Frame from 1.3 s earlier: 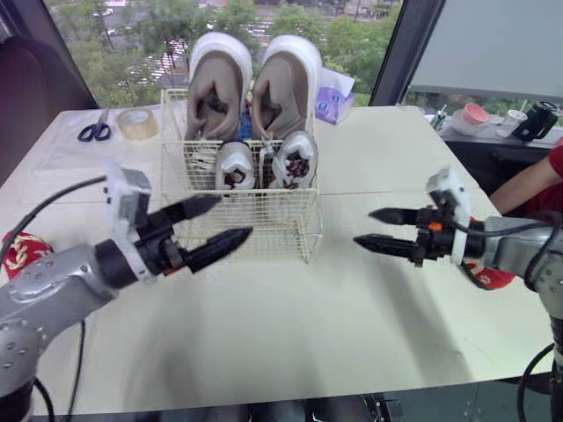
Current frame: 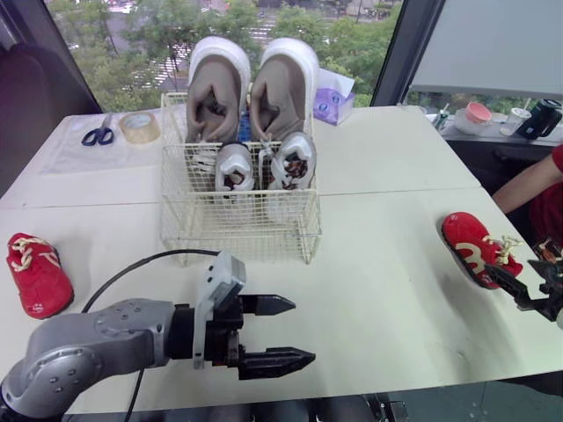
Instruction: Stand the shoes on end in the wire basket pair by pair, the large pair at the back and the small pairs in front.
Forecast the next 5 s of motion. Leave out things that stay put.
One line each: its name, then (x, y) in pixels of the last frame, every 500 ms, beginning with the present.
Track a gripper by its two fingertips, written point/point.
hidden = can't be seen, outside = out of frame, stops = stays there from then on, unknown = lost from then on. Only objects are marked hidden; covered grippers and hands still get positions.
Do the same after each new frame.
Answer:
small red shoe: (479, 250) (478, 248) (497, 192) (486, 99) (388, 71) (289, 44) (198, 4) (224, 9) (256, 19) (282, 43) (286, 128)
left gripper: (296, 306)/(316, 356) (290, 303)/(311, 352) (256, 254)/(276, 290) (211, 155)/(229, 168) (216, 79)/(234, 85) (220, 4)/(239, 3) (145, 0)/(172, 0) (180, 0)/(195, 0) (199, 17)/(221, 9) (213, 54)/(241, 44) (206, 167)/(235, 178)
right gripper: (528, 260)/(485, 266) (512, 260)/(475, 271) (519, 211)/(481, 224) (512, 119)/(472, 139) (433, 76)/(402, 118) (354, 33)/(333, 98) (412, 9)/(367, 67) (356, 0)/(387, 0) (354, 0)/(380, 0) (345, 15)/(365, 18) (311, 91)/(320, 108)

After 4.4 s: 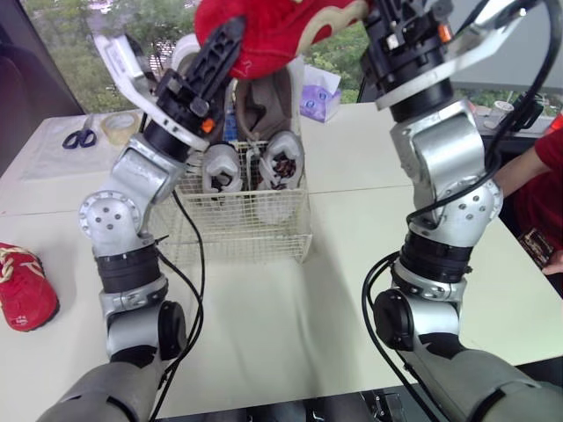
small red shoe: (281, 26) (285, 111) (289, 195) (288, 201) (287, 206) (286, 212) (286, 212) (286, 212) (289, 212) stops
small red shoe: (25, 287) (25, 287) (25, 287) (25, 287) (25, 287) (25, 287) (21, 291) (22, 257) (99, 160) (168, 164) (195, 204)
left gripper: (214, 31)/(242, 17) (208, 145)/(236, 151) (201, 258)/(230, 286) outside outside outside outside outside (102, 104)/(121, 110) (144, 151)/(161, 159) (169, 197)/(192, 207)
right gripper: (352, 0)/(374, 0) (318, 76)/(329, 90) (283, 152)/(283, 179) (297, 161)/(309, 200) (310, 170)/(334, 220) (324, 179)/(360, 240) (330, 176)/(356, 238) (339, 180)/(363, 238) (340, 184)/(358, 229) (342, 194)/(354, 227) (344, 204)/(353, 234)

